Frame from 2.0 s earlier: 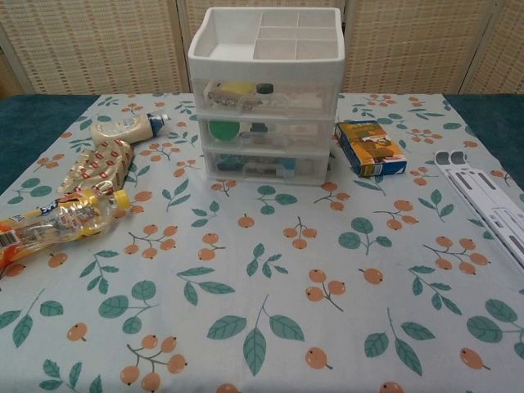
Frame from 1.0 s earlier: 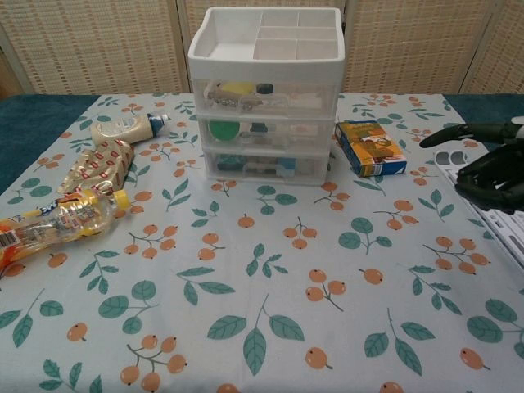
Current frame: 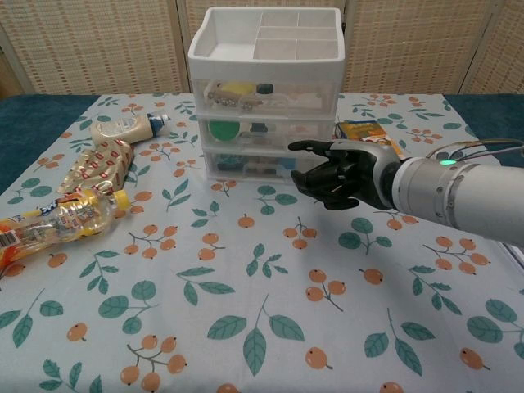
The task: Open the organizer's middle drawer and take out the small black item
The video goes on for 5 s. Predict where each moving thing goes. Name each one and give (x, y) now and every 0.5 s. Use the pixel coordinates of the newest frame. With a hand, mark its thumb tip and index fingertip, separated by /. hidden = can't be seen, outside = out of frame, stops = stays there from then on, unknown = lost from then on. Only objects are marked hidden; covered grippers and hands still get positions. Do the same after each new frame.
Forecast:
clear plastic drawer: (267, 132) (267, 132) (267, 132) (266, 131) (262, 131) (260, 136) (260, 145) stops
small black cap: (259, 130) (259, 130) (259, 130) (257, 129) (255, 128) (253, 133) (253, 141) stops
green ball: (224, 127) (224, 127) (224, 127) (222, 126) (220, 125) (216, 132) (215, 142) stops
right robot hand: (293, 174)/(289, 147) (267, 173)/(267, 147) (249, 172)/(251, 147) (242, 171)/(243, 146) (239, 170)/(239, 147) (242, 176)/(236, 155) (250, 188)/(237, 171) (261, 185)/(244, 164) (299, 162)/(279, 126) (302, 166)/(283, 131) (300, 171)/(283, 136)

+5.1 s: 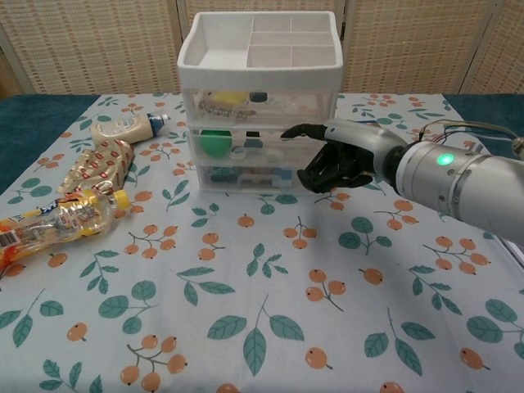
clear plastic drawer: (260, 145) (259, 153) (261, 169) (264, 178) stops
small black cap: (253, 141) (251, 147) (253, 166) (255, 178) (256, 181) (256, 181) (256, 181) (255, 181) (253, 179) (249, 176) (251, 174)
green ball: (215, 142) (212, 148) (211, 169) (212, 183) stops
right robot hand: (300, 172)/(282, 138) (301, 174)/(281, 153) (312, 193)/(286, 173) (320, 200)/(287, 168) (301, 184)/(267, 149) (272, 165)/(243, 138) (261, 174)/(241, 151) (248, 185)/(242, 164) (246, 183)/(237, 163) (245, 183)/(239, 168) (247, 180)/(244, 168)

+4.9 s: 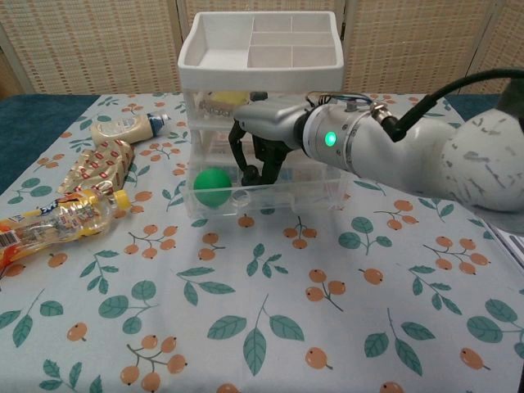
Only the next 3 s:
small black cap: (251, 177) (247, 165) (300, 124) (368, 189) (372, 245) (355, 282) (355, 282)
right robot hand: (246, 183)/(245, 170) (248, 170)/(242, 156) (305, 129)/(296, 114) (374, 194)/(365, 178) (383, 238)/(371, 220) (384, 224)/(362, 200) outside

